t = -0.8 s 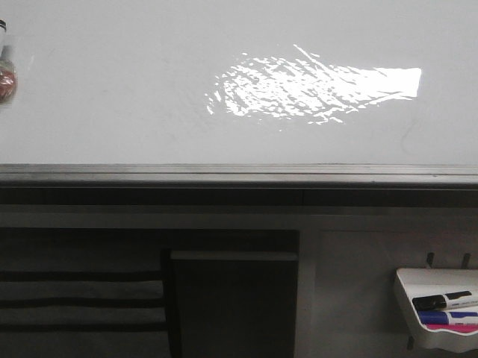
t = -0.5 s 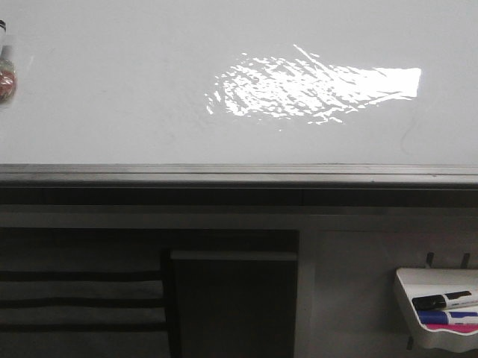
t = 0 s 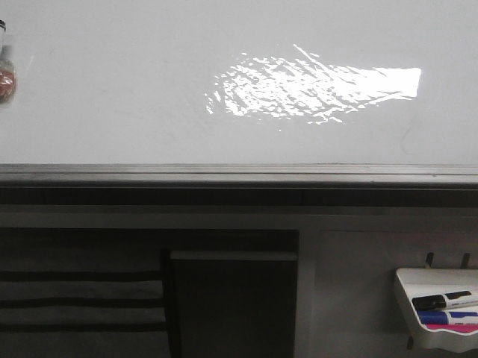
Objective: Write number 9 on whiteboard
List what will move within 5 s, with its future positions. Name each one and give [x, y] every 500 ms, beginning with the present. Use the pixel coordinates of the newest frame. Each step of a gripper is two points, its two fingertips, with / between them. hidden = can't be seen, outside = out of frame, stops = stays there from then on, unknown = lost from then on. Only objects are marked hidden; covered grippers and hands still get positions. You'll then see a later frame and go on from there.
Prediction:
left gripper: outside outside outside outside outside outside outside outside outside [8, 110]/[0, 102] [9, 97]/[0, 89]

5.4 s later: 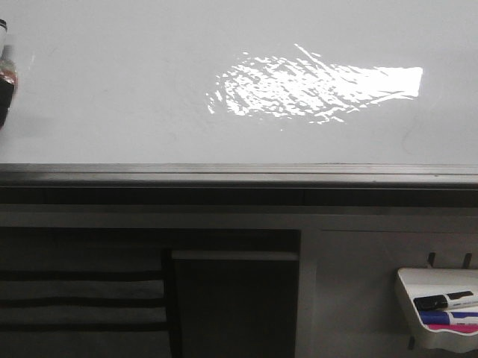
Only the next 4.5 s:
marker with taped red magnet: [1, 71] [1, 57] [16, 27] [114, 38] [115, 38] [117, 38] [217, 30] [363, 53] [350, 69] [316, 90]
left gripper: [10, 87]/[0, 78] outside [3, 62]/[0, 45] [87, 87]/[93, 49] [88, 88]/[95, 50] [90, 89]/[97, 51] outside outside outside outside
right gripper: outside outside outside outside outside [179, 16]/[204, 15] [264, 13]/[286, 10] [386, 43]/[410, 45] [364, 60]/[388, 65] [329, 79]/[351, 84]

